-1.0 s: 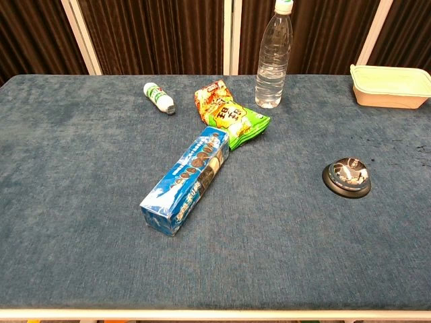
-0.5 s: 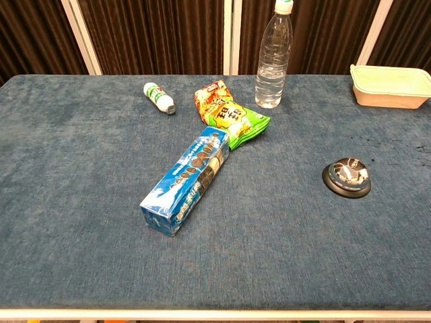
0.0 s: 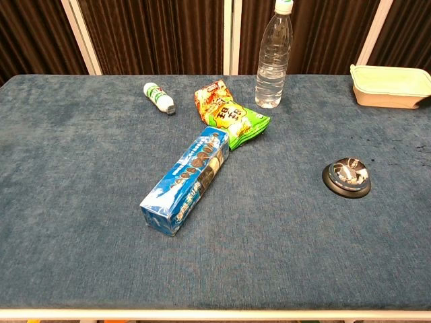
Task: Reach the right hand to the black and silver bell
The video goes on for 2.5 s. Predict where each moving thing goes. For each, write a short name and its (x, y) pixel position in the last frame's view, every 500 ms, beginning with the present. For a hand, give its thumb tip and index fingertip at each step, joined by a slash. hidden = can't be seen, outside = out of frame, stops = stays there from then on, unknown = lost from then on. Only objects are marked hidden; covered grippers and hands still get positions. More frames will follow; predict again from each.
robot hand: (430, 138)/(416, 105) (411, 172)/(362, 151) (400, 177)/(353, 157) (401, 178)/(353, 157) (403, 179)/(356, 158) (414, 153)/(365, 130)

